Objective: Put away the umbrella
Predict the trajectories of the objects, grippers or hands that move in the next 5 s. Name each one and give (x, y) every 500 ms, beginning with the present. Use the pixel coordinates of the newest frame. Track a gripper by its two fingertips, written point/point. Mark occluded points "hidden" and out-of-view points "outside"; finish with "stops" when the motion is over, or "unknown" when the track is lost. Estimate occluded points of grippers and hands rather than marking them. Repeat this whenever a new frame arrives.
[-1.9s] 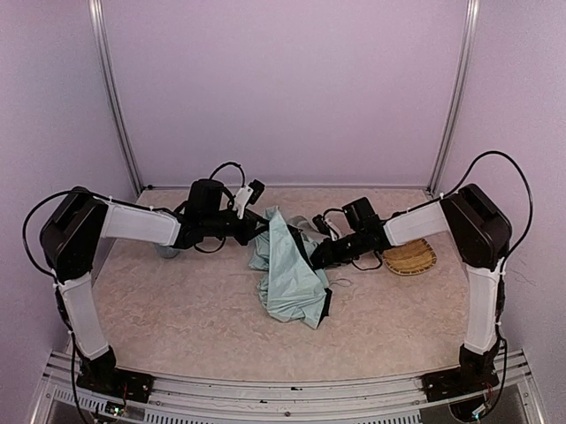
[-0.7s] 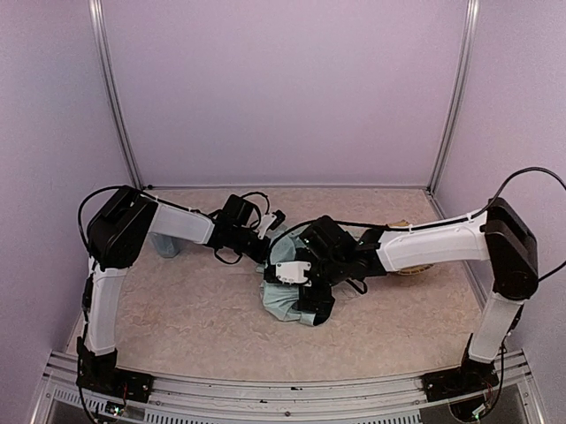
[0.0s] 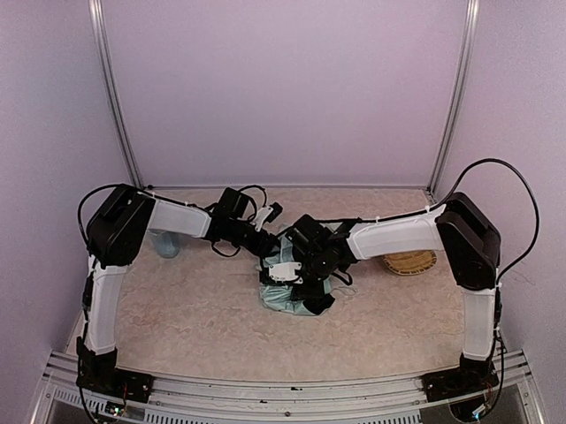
mint green and black folding umbrella: (297, 272) (302, 274) (303, 285) (308, 287) (314, 281) (314, 279) (311, 278) stops
robot's left gripper: (274, 244)/(284, 251) (246, 200)/(257, 217) (284, 282)/(281, 313) (291, 298)/(288, 321) (292, 296)/(292, 306) (290, 301)/(290, 307) (288, 303)/(289, 309) (288, 303)/(288, 308) (287, 298)/(288, 309) (273, 257)/(278, 279) (303, 282)/(302, 305)
robot's right gripper: (296, 300)/(295, 285) (298, 302)/(299, 292) (301, 312)/(300, 308) (301, 304)/(301, 300) (328, 266)/(333, 252) (312, 316)/(311, 280) (308, 282)/(308, 282) (311, 264)/(311, 264) (304, 278)/(304, 278) stops

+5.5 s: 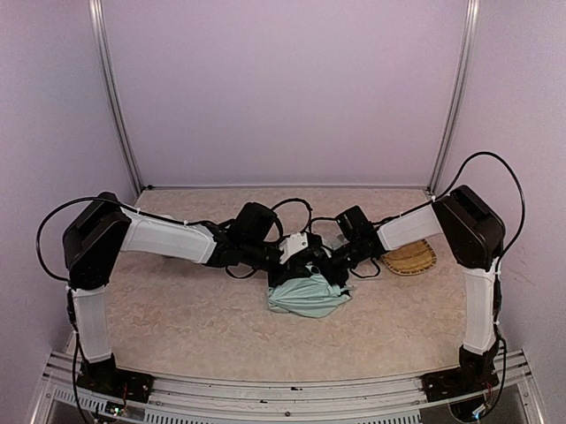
robot's left gripper: (310, 273)/(310, 274) (304, 279)/(304, 280) (302, 280)/(302, 280) (301, 280)/(301, 280) (297, 279)/(297, 279) (278, 260)/(284, 269) (256, 232)/(263, 247) (279, 264)/(279, 292) (285, 279)/(283, 306) (286, 282)/(283, 312) (286, 287)/(286, 303)
robot's right gripper: (304, 280)/(304, 280) (309, 276)/(313, 272) (336, 254)/(344, 248) (309, 309)/(311, 271) (304, 300)/(303, 277) (303, 298)/(302, 287) (301, 299)/(301, 290) (298, 301)/(297, 296) (298, 307)/(298, 303) (300, 305)/(299, 301) (301, 281)/(307, 271)

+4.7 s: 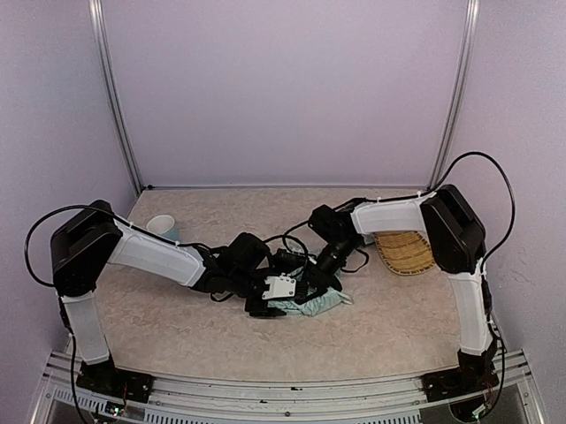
mint green and black folding umbrella: (306, 284) (308, 269) (307, 266) (305, 263) (298, 257) (290, 249) (298, 254) (303, 258) (306, 261) stops
robot's left gripper: (286, 288)/(283, 314) (289, 284)/(290, 298) (290, 284)/(292, 296) (286, 282)/(289, 293) (279, 273)/(284, 281) (275, 258)/(281, 264) (287, 266)/(291, 274) (289, 274)/(293, 281) (290, 277)/(292, 284) (299, 279)/(300, 287) (298, 281)/(299, 289)
robot's right gripper: (299, 301)/(301, 296) (316, 256)/(324, 243) (331, 277)/(335, 274) (328, 275)/(328, 275) (317, 276)/(317, 276) (303, 269)/(303, 269) (298, 246)/(298, 246) (301, 244)/(301, 244) (321, 245)/(321, 245) (300, 233)/(300, 233) (311, 260)/(311, 260)

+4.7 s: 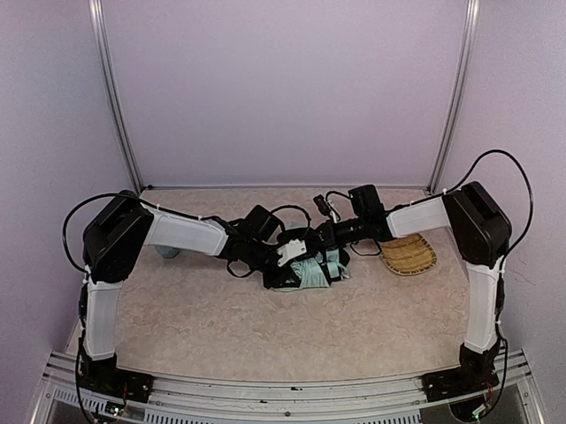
robot's left gripper: (298, 281)/(299, 288) (297, 277)/(300, 291) (303, 271)/(304, 295) (303, 266)/(303, 294) (300, 281)/(300, 290) (299, 282)/(300, 291) (299, 283)/(300, 291) (298, 286)/(299, 292) (298, 289)/(298, 294) (295, 287)/(294, 292) (271, 261)/(279, 284)
robot's right gripper: (306, 241)/(306, 241) (312, 263)/(312, 263) (312, 264)/(312, 264) (312, 264)/(312, 264) (313, 265)/(313, 265) (322, 257)/(327, 257) (338, 238)/(344, 234) (311, 288)/(315, 263) (312, 293)/(310, 269) (306, 285)/(306, 276) (300, 290)/(300, 282)

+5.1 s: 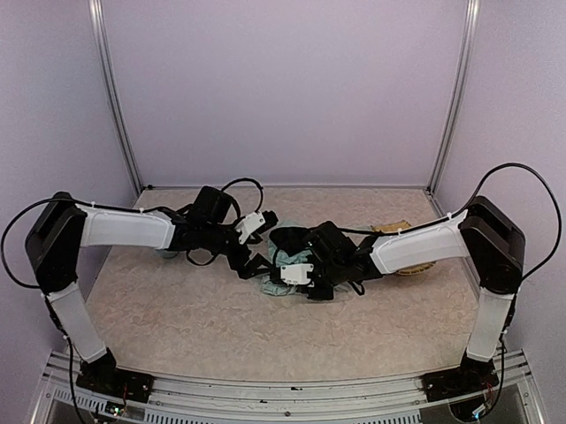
mint green and black folding umbrella: (305, 263) (306, 268) (307, 269) (308, 269) (310, 268) (310, 265) (309, 265) (306, 264) (304, 267) (303, 270) (300, 273)
robot's left gripper: (261, 242)/(273, 269) (252, 234)/(262, 267) (289, 276)/(287, 310) (291, 274)/(290, 297) (292, 286)/(292, 296) (296, 285)/(297, 292) (296, 286)/(296, 292) (294, 285)/(294, 291) (269, 275)/(274, 298) (241, 225)/(256, 258) (253, 245)/(259, 271)
robot's right gripper: (301, 292)/(301, 284) (304, 296)/(305, 290) (305, 292)/(305, 290) (305, 292)/(305, 290) (311, 283)/(313, 276) (326, 287)/(330, 268) (313, 296)/(314, 267) (309, 283)/(309, 269) (308, 291)/(307, 279) (305, 294)/(305, 282) (299, 301)/(299, 292)

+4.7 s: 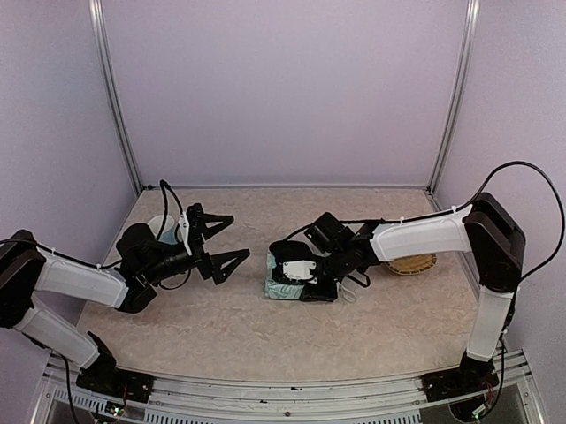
mint green and black folding umbrella: (302, 271) (299, 274) (297, 276) (297, 275) (298, 274) (297, 275) (294, 277) (294, 277) (294, 280) (291, 284) (290, 285)
robot's left gripper: (233, 219)/(248, 252) (264, 273)/(266, 302) (278, 271)/(275, 306) (274, 279)/(272, 294) (281, 286)/(281, 294) (281, 290)/(281, 296) (280, 299)/(279, 304) (277, 291)/(276, 313) (239, 235)/(253, 272) (247, 234)/(261, 267) (279, 269)/(278, 306)
robot's right gripper: (302, 300)/(302, 289) (296, 301)/(296, 293) (292, 299)/(292, 295) (292, 298)/(292, 291) (305, 293)/(307, 278) (312, 294)/(315, 270) (305, 304)/(304, 275) (304, 293)/(304, 282) (301, 300)/(301, 288) (299, 302)/(299, 294) (296, 306)/(297, 300)

